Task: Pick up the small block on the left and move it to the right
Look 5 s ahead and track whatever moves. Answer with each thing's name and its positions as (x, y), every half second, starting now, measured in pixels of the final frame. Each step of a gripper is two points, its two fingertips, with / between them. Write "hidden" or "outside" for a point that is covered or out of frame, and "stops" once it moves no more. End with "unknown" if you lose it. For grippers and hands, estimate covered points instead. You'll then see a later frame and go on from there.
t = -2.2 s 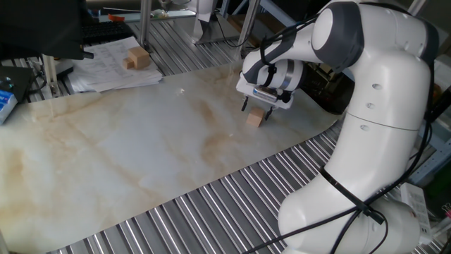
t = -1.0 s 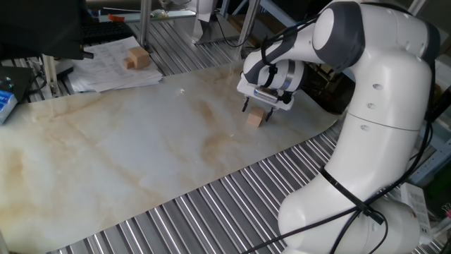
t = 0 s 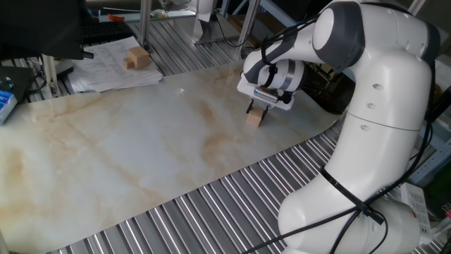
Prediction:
small wooden block: (255, 117) (255, 117) (257, 113) (259, 110) (261, 109) (260, 111) (257, 113) stops
gripper: (264, 120)/(244, 112) (263, 119)/(246, 112) (262, 114)/(251, 110) (264, 110)/(252, 107) (266, 108)/(255, 106) (265, 109)/(254, 108) (262, 112)/(250, 112) stops

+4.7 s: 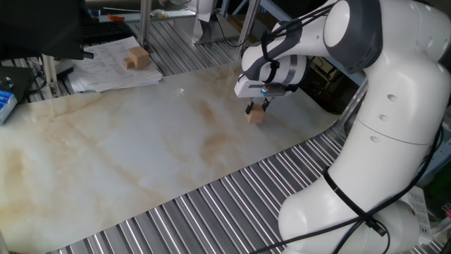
small wooden block: (255, 114) (255, 114) (254, 114) (254, 114) (254, 114) (254, 114) (254, 114) (251, 114) (247, 115) (242, 116) (238, 117)
gripper: (260, 112)/(249, 113) (260, 111)/(250, 114) (260, 111)/(250, 114) (259, 110)/(250, 114) (258, 110)/(250, 115) (257, 110)/(250, 115) (258, 110)/(250, 114) (256, 111)/(247, 114) (253, 111)/(244, 114) (249, 112)/(240, 115) (244, 113)/(234, 116)

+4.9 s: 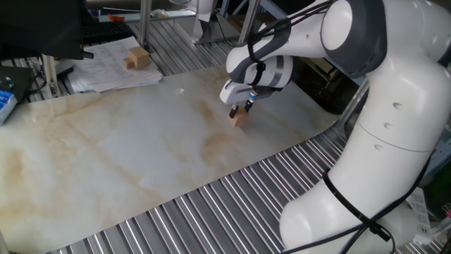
small wooden block: (239, 117) (233, 117) (223, 118) (216, 121) (212, 127) (209, 131) (205, 137) (204, 143) (201, 145) (193, 146) (189, 144)
gripper: (244, 113)/(234, 116) (238, 115)/(227, 118) (229, 114)/(219, 117) (222, 117)/(211, 121) (217, 122)/(206, 126) (214, 127)/(203, 130) (210, 132)/(198, 135) (210, 137)/(197, 140) (207, 142)/(193, 145) (199, 147)/(185, 149) (196, 142)/(182, 144)

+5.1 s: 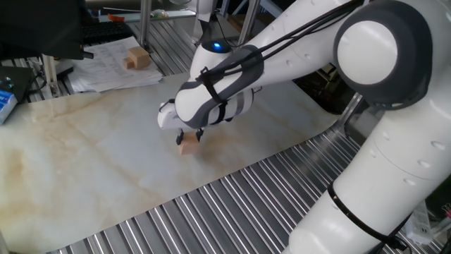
small wooden block: (188, 143) (187, 142) (186, 142) (185, 142) (185, 143) (185, 143) (185, 143) (179, 143) (171, 144) (163, 145) (156, 142)
gripper: (195, 141)/(181, 143) (192, 139)/(178, 141) (191, 139)/(176, 140) (191, 139)/(177, 141) (191, 138)/(177, 141) (190, 136)/(178, 143) (190, 137)/(178, 143) (187, 140)/(174, 144) (176, 142)/(162, 145) (169, 142)/(155, 145) (163, 142)/(148, 145)

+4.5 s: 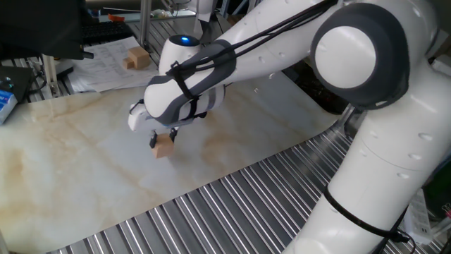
small wooden block: (163, 145) (156, 142) (150, 138) (144, 134) (142, 134) (134, 140) (134, 141) (134, 143) (132, 146) stops
gripper: (169, 142)/(155, 145) (164, 142)/(149, 145) (156, 138)/(141, 141) (151, 131)/(136, 134) (147, 129)/(132, 132) (141, 134)/(126, 138) (140, 137)/(125, 141) (140, 139)/(125, 143) (138, 141)/(123, 145) stops

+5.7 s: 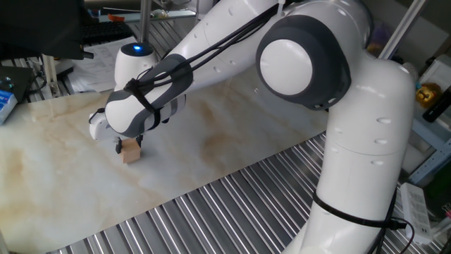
gripper: (135, 146)/(121, 150) (135, 146)/(120, 150) (135, 146)/(120, 151) (135, 147)/(120, 151) (135, 148)/(120, 152) (135, 148)/(119, 151) (135, 148)/(119, 152) (135, 148)/(119, 152) (140, 147)/(112, 153) (139, 147)/(110, 153) (140, 144)/(111, 150)

